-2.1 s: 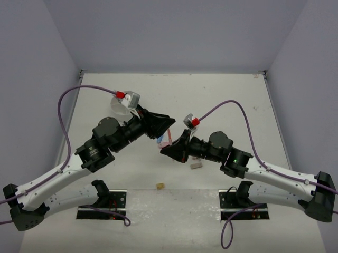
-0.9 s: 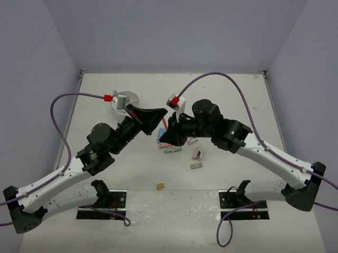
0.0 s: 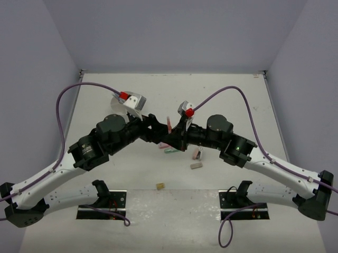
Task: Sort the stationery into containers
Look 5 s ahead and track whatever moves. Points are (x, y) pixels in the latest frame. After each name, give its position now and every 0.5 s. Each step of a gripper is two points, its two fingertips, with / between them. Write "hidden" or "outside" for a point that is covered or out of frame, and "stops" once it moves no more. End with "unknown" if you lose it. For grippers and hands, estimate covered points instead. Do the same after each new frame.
orange pen: (170, 127) (173, 122) (171, 124) (168, 126) hidden hidden (125, 96) stops
robot's left gripper: (157, 120)/(171, 127) (158, 119)/(171, 128) (161, 117)/(174, 126) (173, 120)/(174, 120) (138, 78)/(139, 78) (108, 77)/(108, 77) (113, 83)/(114, 82) (104, 83)/(120, 71) (100, 122)/(119, 115) (104, 127)/(123, 123) (108, 127)/(127, 124)
robot's right gripper: (160, 138)/(160, 137) (165, 130)/(166, 129) (161, 135)/(162, 134) (160, 138)/(160, 138) (168, 146)/(183, 135) (180, 143)/(195, 134) (181, 142)/(196, 133) (180, 142)/(197, 136) (189, 140)/(205, 143) (195, 149)/(207, 152) (193, 155)/(199, 156)

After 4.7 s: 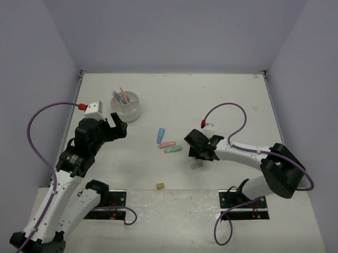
pink mini stapler: (198, 153) hidden (181, 140) hidden hidden hidden hidden hidden hidden (114, 100) (114, 101)
robot's left gripper: (107, 127)/(126, 124) (115, 128)/(133, 126) (158, 129)/(168, 129) (176, 139)/(184, 140) (175, 125)/(179, 126) (101, 82)/(107, 81) (102, 79)/(106, 79) (111, 86)/(115, 87) (113, 92)/(116, 92) (113, 94)/(118, 95) (100, 84)/(110, 82)
robot's right gripper: (194, 153)/(206, 155) (192, 154)/(198, 154) (178, 144)/(183, 140) (176, 147)/(181, 142) (174, 150)/(188, 137) (187, 144)/(204, 137) (190, 143)/(207, 137) (191, 145)/(208, 139) stops

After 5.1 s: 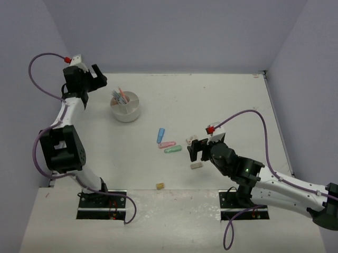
blue correction tape: (161, 135) (161, 135) (161, 135) (161, 135) (161, 135) (161, 135) (158, 135) (157, 138) (160, 139) (159, 113) hidden
robot's left gripper: (90, 83)/(105, 78) (89, 106)/(102, 95) (99, 125)/(114, 120) (100, 125)/(115, 120) (101, 125)/(117, 121) (102, 125)/(118, 121) (118, 121)/(131, 121) (154, 127)/(155, 142) (163, 138)/(163, 139) (151, 87)/(152, 88) (132, 72)/(134, 71)
robot's right gripper: (188, 146)/(206, 140) (189, 147)/(207, 144) (176, 158)/(191, 147) (155, 129)/(169, 127) (159, 137)/(169, 137) (161, 137)/(162, 137) (163, 138)/(164, 138) (157, 148)/(158, 147) (161, 149)/(161, 147) (170, 140)/(182, 129) (192, 135)/(210, 132)

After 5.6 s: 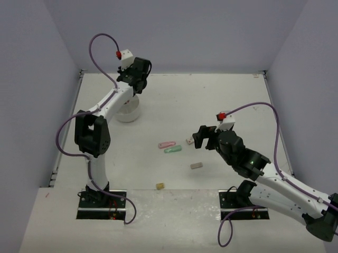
green correction tape: (173, 150) (173, 150) (173, 150) (173, 150) (173, 150) hidden hidden hidden (174, 138) (173, 136) hidden
robot's left gripper: (123, 81)/(125, 80) (127, 88)/(129, 87) (125, 89)/(140, 82) (106, 93)/(125, 88) (111, 127)/(130, 126) (110, 127)/(129, 126) (110, 127)/(129, 126) (116, 127)/(134, 126) (156, 129)/(169, 130) (165, 128)/(172, 128) (171, 127)/(172, 127)
robot's right gripper: (194, 134)/(212, 132) (193, 135)/(211, 132) (190, 137)/(208, 133) (174, 148)/(188, 139) (172, 155)/(180, 142) (172, 158)/(177, 146) (173, 157)/(174, 153) (175, 156)/(178, 153) (172, 139)/(175, 136) (171, 139)/(174, 136) (169, 134)/(172, 132)

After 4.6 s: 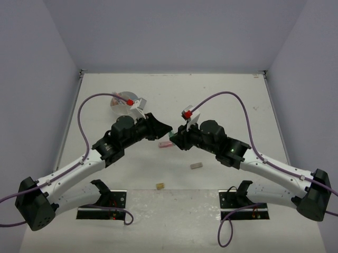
green correction tape: (172, 135) hidden hidden hidden hidden (133, 97) stops
pink correction tape: (167, 144) (167, 144) (167, 144) (167, 144) (167, 144) (167, 144) (167, 144) (166, 144) (166, 144) (160, 140) (160, 138)
robot's left gripper: (168, 127)/(171, 127) (170, 122)/(171, 122) (133, 80)/(134, 79) (127, 84)/(128, 83) (121, 89)/(132, 84) (119, 87)/(137, 79) (107, 120)/(127, 118) (108, 124)/(128, 124) (108, 124)/(128, 124) (132, 130)/(145, 124) (157, 128)/(164, 125)
robot's right gripper: (170, 138)/(174, 135) (164, 137)/(178, 127) (185, 131)/(202, 124) (187, 135)/(204, 128) (185, 136)/(203, 128) (175, 147)/(189, 136) (172, 152)/(179, 136) (170, 151)/(173, 141) (170, 147)/(171, 144) (164, 146)/(166, 143) (160, 141)/(162, 138)

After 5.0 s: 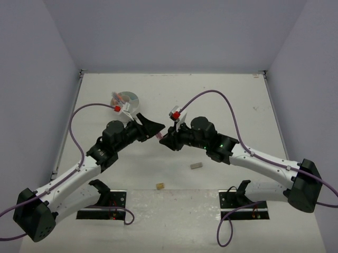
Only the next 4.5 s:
pink correction tape: (160, 138) (164, 132) (160, 116) (157, 107) hidden (128, 96) stops
robot's left gripper: (157, 128)/(164, 125) (160, 125)/(164, 123) (165, 123)/(166, 123) (132, 78)/(133, 77) (127, 82)/(128, 81) (118, 89)/(130, 83) (109, 75)/(127, 65) (113, 116)/(131, 115) (116, 125)/(134, 127) (117, 126)/(135, 127)
robot's right gripper: (160, 141)/(162, 138) (166, 138)/(169, 135) (168, 137)/(171, 135) (182, 134)/(199, 125) (188, 132)/(206, 124) (187, 133)/(205, 125) (187, 132)/(205, 128) (189, 137)/(202, 138) (186, 132)/(194, 137) (191, 139)/(196, 144)

